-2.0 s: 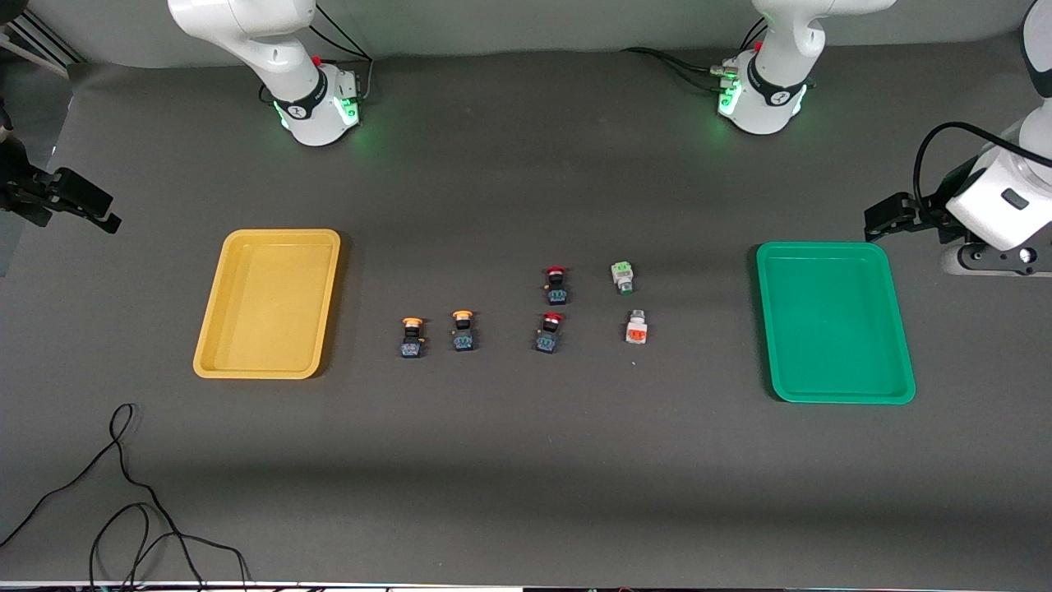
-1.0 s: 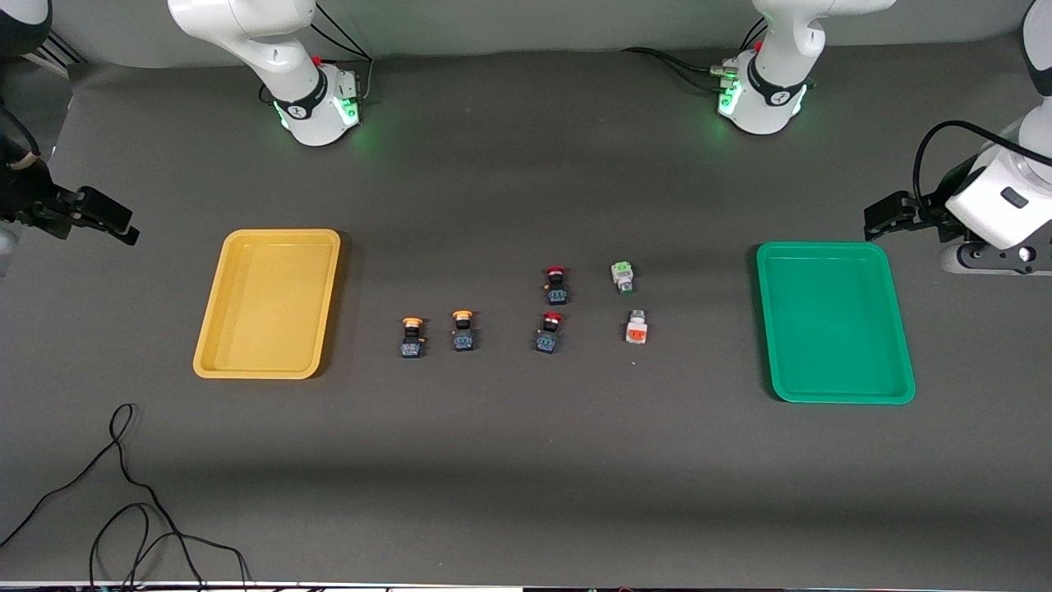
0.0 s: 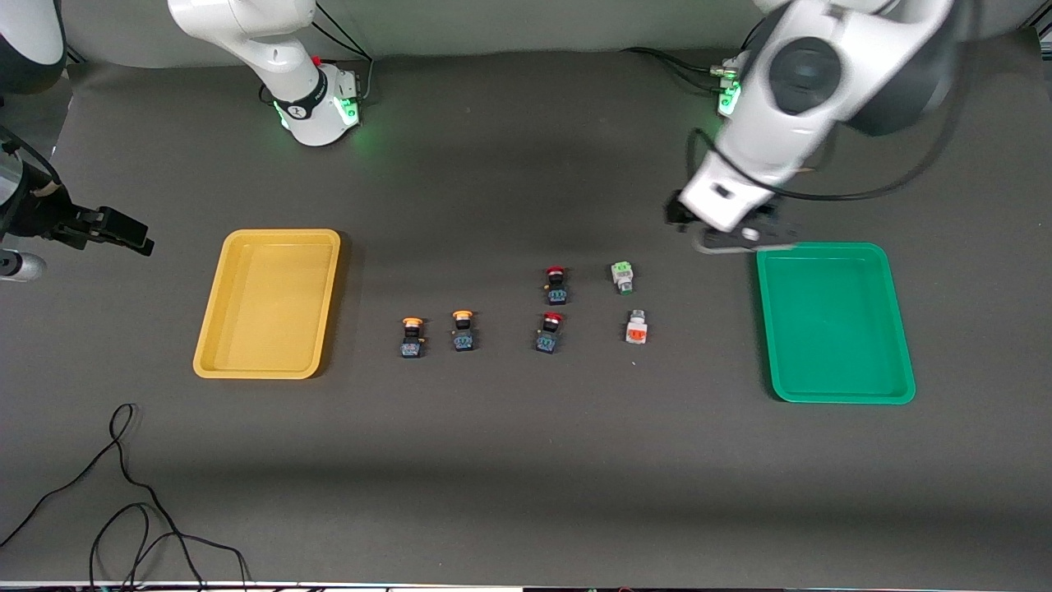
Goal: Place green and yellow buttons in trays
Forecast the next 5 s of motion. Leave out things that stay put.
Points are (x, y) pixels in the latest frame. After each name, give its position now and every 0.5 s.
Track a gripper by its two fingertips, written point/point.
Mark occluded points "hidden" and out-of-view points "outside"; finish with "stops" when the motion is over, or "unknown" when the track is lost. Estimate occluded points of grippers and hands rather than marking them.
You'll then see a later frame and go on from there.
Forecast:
yellow-capped black button: (413, 337) (413, 337) (413, 337) (413, 337) (413, 337) (413, 337) (414, 337) (351, 331) (300, 325) stops
white and green button: (623, 276) (623, 276) (623, 276) hidden hidden hidden hidden hidden (849, 306) (824, 314) (804, 321)
robot's left gripper: (679, 226)/(736, 223) (617, 221)/(670, 216) (606, 257)/(651, 253) (603, 279)/(644, 275) (606, 280)/(642, 275) (615, 277)/(633, 275) (644, 276)/(665, 271) (781, 296)/(804, 291) (831, 309)/(853, 307) (798, 319)/(820, 318) (806, 322)/(853, 320)
robot's right gripper: (85, 242)/(146, 248) (143, 256)/(201, 258) (245, 286)/(297, 290) (341, 320)/(388, 328) (374, 344)/(416, 351) (395, 346)/(436, 351) (404, 344)/(423, 347) (363, 342)/(383, 345) (275, 329)/(296, 330) (282, 320)/(300, 321) (263, 311)/(305, 312)

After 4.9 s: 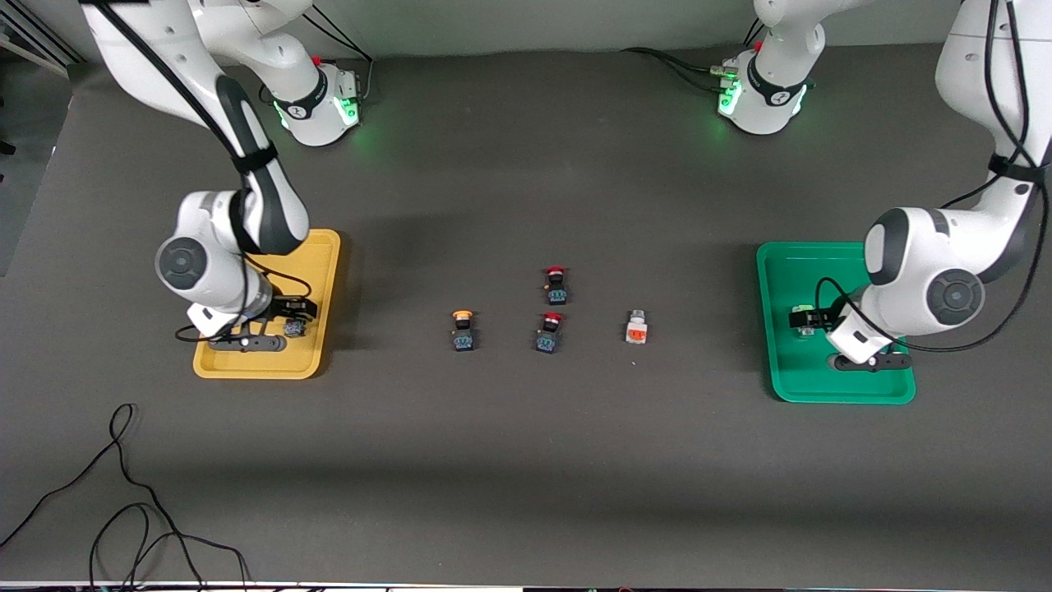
yellow-capped black button: (464, 331) (464, 331) (464, 331) (464, 331) (467, 331) (434, 325) (312, 314) (229, 316) (224, 322) (239, 327) (252, 331)
white and orange button: (636, 327) (636, 327) hidden hidden hidden hidden hidden hidden hidden hidden (874, 306)
robot's left gripper: (798, 322)/(842, 320) (860, 314)/(917, 311) (773, 322)/(829, 314) (630, 314)/(681, 305) (617, 324)/(662, 318) (618, 332)/(661, 330) (629, 333)/(650, 332) (630, 327)/(650, 323) (746, 303)/(770, 300) (895, 301)/(919, 299) (858, 314)/(878, 314)
robot's right gripper: (270, 315)/(306, 316) (283, 303)/(330, 309) (395, 325)/(440, 335) (431, 338)/(473, 347) (446, 337)/(474, 343) (436, 339)/(454, 342) (299, 321)/(320, 323) (206, 330)/(226, 327) (228, 334)/(246, 331) (243, 340)/(260, 336) (212, 336)/(252, 327)

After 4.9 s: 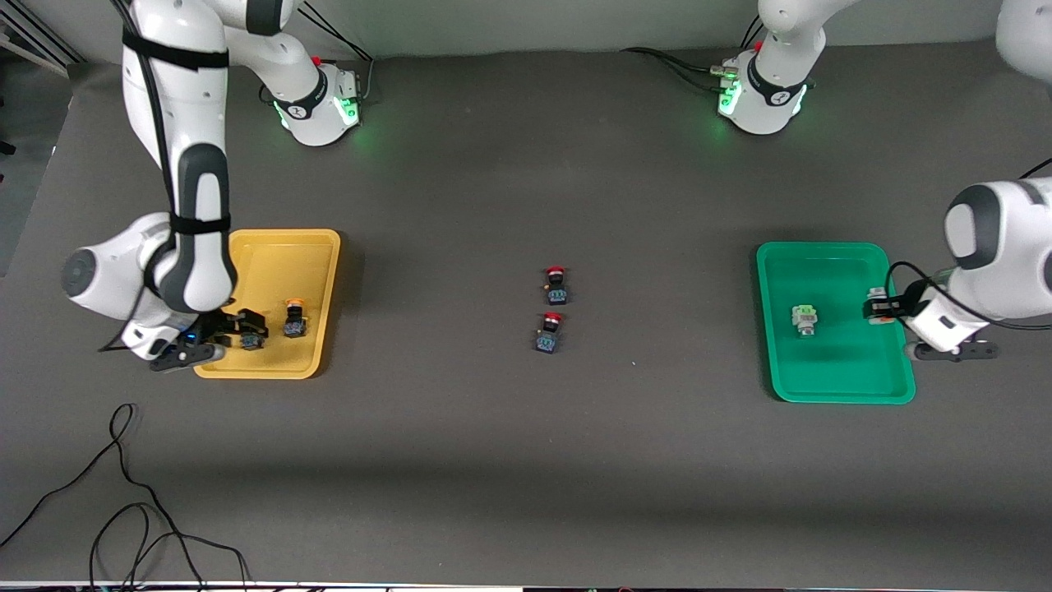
white and orange button: (878, 306) (857, 307) stops
robot's left gripper: (867, 313)/(887, 313) (846, 315)/(866, 314) (861, 314)/(907, 312) (914, 290)/(971, 287) (912, 252)/(976, 252) (877, 236)/(945, 240) (866, 233)/(935, 238) (872, 228)/(941, 232) (877, 225)/(946, 229) stops
robot's right gripper: (228, 341)/(261, 333) (167, 291)/(218, 281) (67, 237)/(129, 230) (40, 233)/(108, 228) (33, 237)/(103, 233) (34, 235)/(103, 232) (43, 249)/(103, 246) (38, 245)/(100, 243) (61, 238)/(124, 240) (64, 224)/(130, 229) (64, 203)/(131, 207)

